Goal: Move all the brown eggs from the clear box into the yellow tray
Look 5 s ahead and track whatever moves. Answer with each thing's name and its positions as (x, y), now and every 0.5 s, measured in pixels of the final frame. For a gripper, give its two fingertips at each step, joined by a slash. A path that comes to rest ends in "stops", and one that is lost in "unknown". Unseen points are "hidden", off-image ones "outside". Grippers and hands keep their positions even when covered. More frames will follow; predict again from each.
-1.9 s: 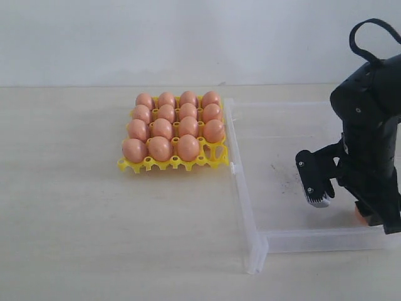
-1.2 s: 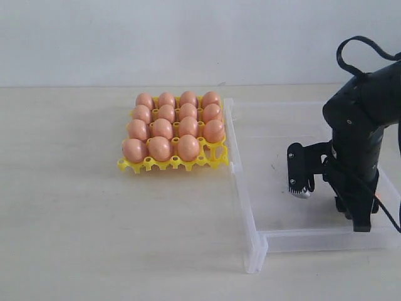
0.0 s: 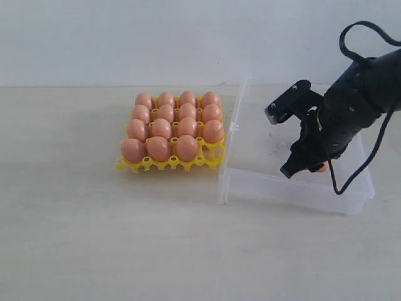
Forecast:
brown egg: (318, 162) (248, 63) (206, 134) (212, 130) (213, 130) (213, 130) (213, 130) (214, 130) (212, 132) (211, 147) (211, 148)
robot's right gripper: (303, 162)/(320, 147) (230, 66)/(252, 59) (193, 135)/(207, 125) (199, 134)/(214, 124) (199, 134)/(215, 125) (200, 135)/(215, 126) (200, 136)/(215, 127) (201, 136)/(217, 127) (200, 140)/(217, 129) (199, 137)/(219, 126) (230, 96)/(242, 91)

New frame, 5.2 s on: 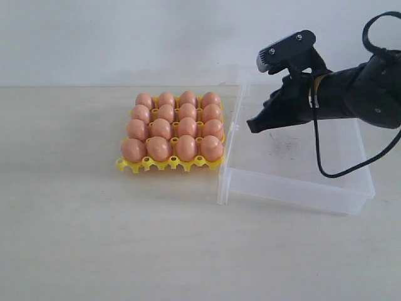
robot's right gripper: (270, 105)/(270, 105) (322, 136)/(323, 135) (325, 139)/(326, 139) (298, 96)/(299, 96) outside outside outside outside outside stops

